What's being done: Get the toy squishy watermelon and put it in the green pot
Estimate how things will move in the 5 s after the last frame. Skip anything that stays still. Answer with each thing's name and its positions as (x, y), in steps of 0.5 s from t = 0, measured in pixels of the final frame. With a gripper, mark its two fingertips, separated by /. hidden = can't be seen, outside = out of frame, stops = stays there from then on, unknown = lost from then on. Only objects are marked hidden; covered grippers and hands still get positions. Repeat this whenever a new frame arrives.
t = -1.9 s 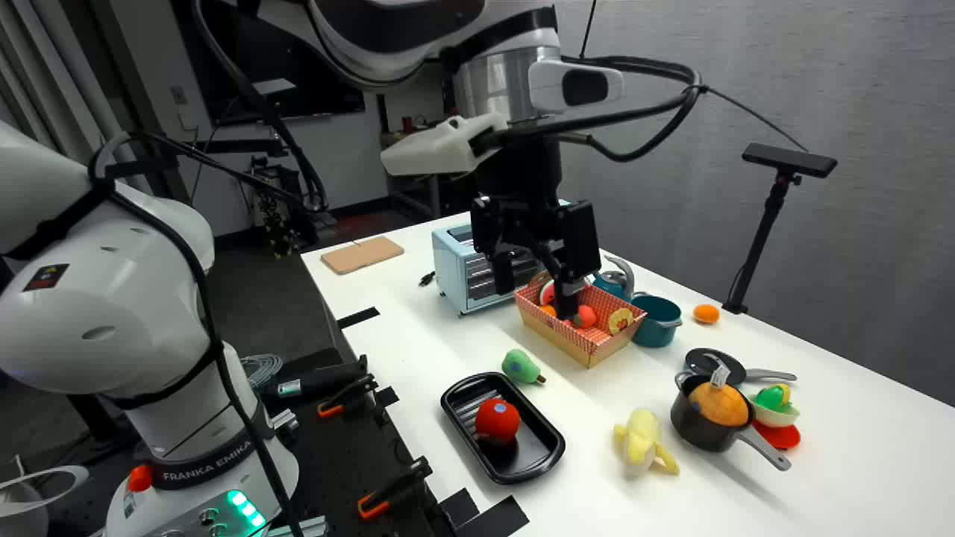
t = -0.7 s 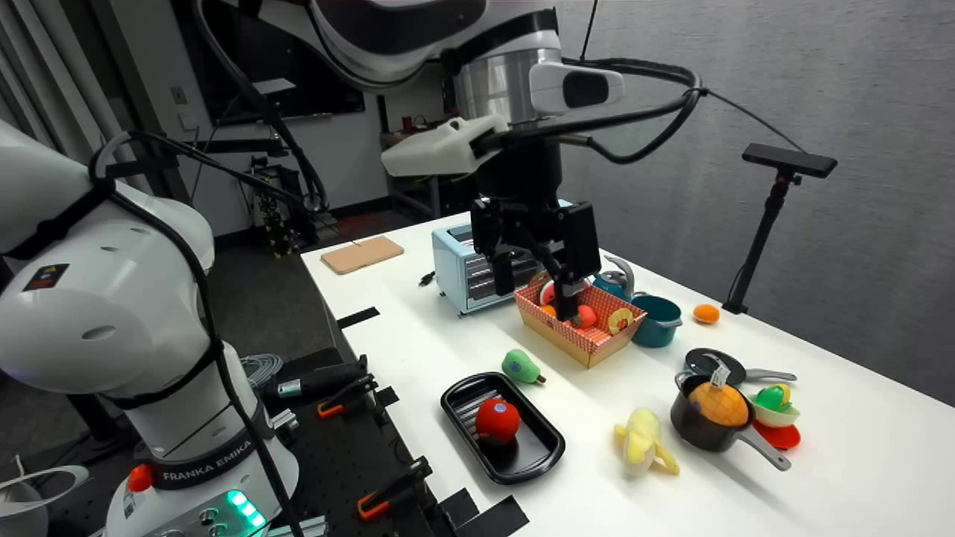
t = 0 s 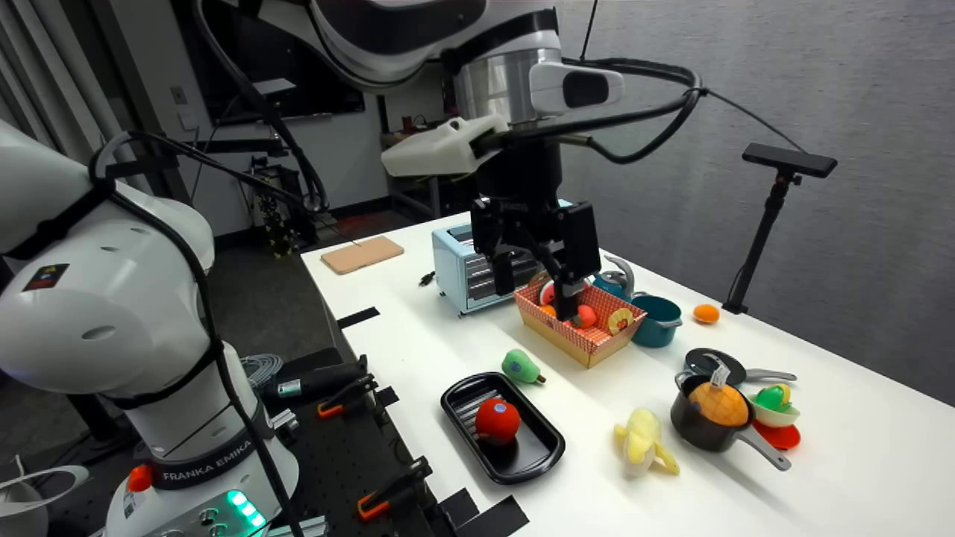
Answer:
gripper: (568, 316)/(510, 295) (568, 316)/(510, 295) (570, 318)/(512, 296) (573, 324)/(516, 302) (577, 318)/(518, 299) (570, 295)/(513, 286) (573, 270)/(517, 269) (577, 252)/(523, 255) (568, 240)/(519, 245) stops

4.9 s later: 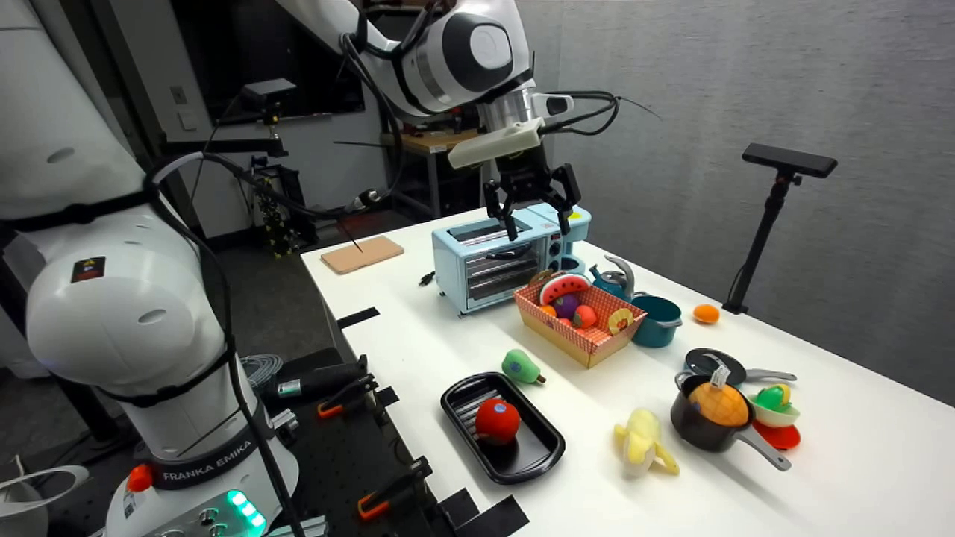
gripper: (565, 232)/(517, 238) (557, 263)/(509, 264) (547, 281)/(500, 278) (556, 281)/(511, 277) (562, 277)/(519, 273) (563, 275)/(521, 271) (569, 273)/(527, 271) (588, 262)/(547, 262) (588, 258)/(551, 260) (596, 261)/(559, 263) (596, 267)/(560, 269)

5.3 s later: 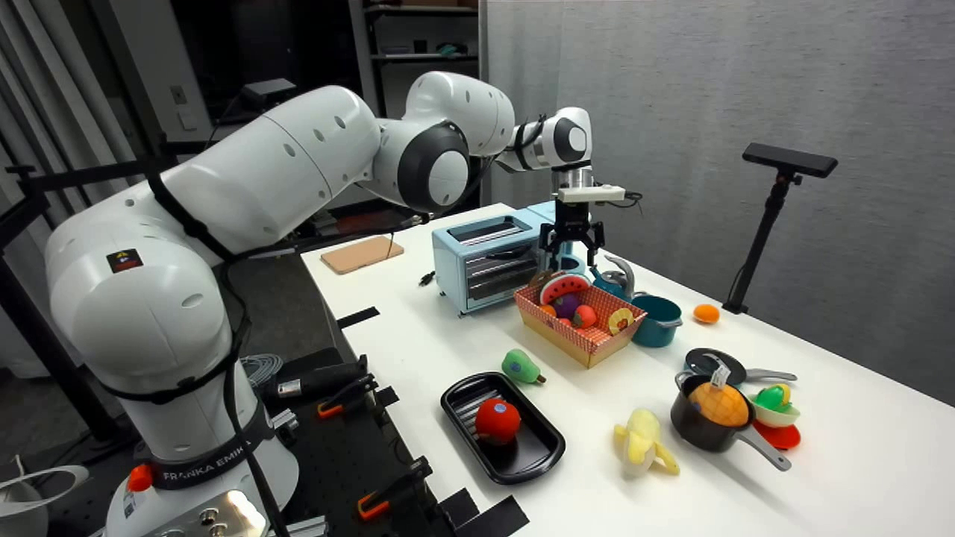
gripper: (591, 265)/(556, 268) (585, 266)/(552, 269) (588, 264)/(554, 267) (583, 280)/(550, 282) (574, 305)/(541, 304) (572, 306)/(540, 304) (572, 304)/(540, 302) (591, 277)/(560, 284) (591, 273)/(563, 281) (584, 286)/(557, 293) (585, 293)/(559, 301)

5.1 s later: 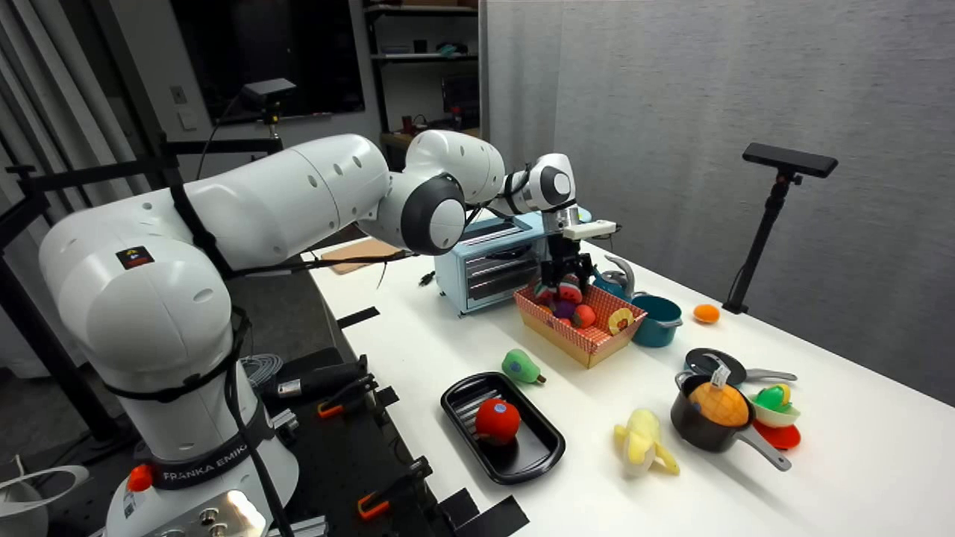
plush watermelon slice: (560, 294) (558, 294) (555, 294) (551, 294) (551, 294) (548, 279) (548, 255) (555, 248) (575, 234) (597, 228) (621, 227)
gripper: (585, 294)/(560, 301) (584, 297)/(559, 303) (582, 300)/(563, 305) (577, 305)/(572, 306) (575, 305)/(575, 305) (572, 285)/(572, 285) (571, 264)/(571, 265) (578, 257)/(577, 257) (599, 247)/(598, 247) (620, 244)/(619, 244) (644, 248)/(644, 248)

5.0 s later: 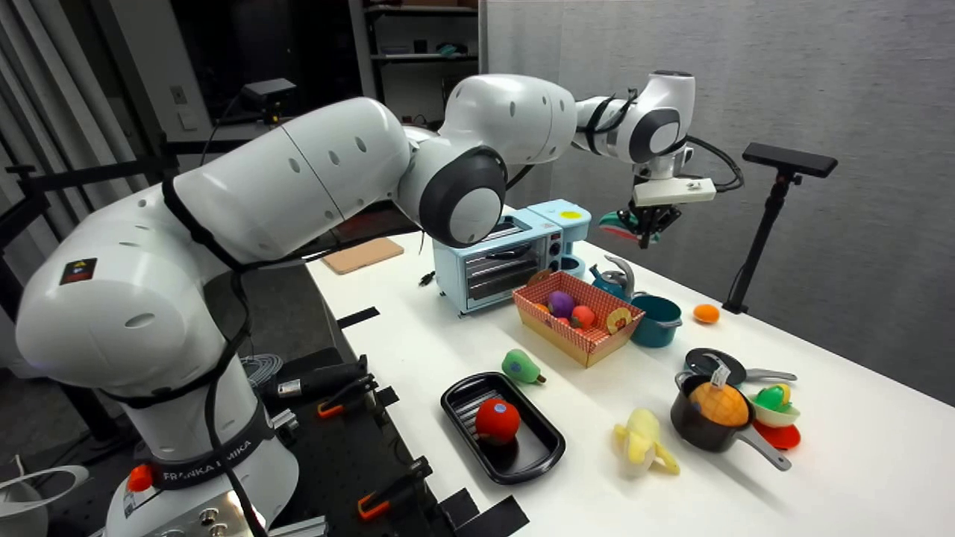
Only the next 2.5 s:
plush watermelon slice: (621, 227) (653, 228) (663, 258) (654, 303) stops
gripper: (644, 248)/(644, 248) (676, 253)/(675, 253) (702, 266)/(690, 265) (721, 280)/(681, 276) (722, 285)/(673, 277) (721, 285)/(672, 278)

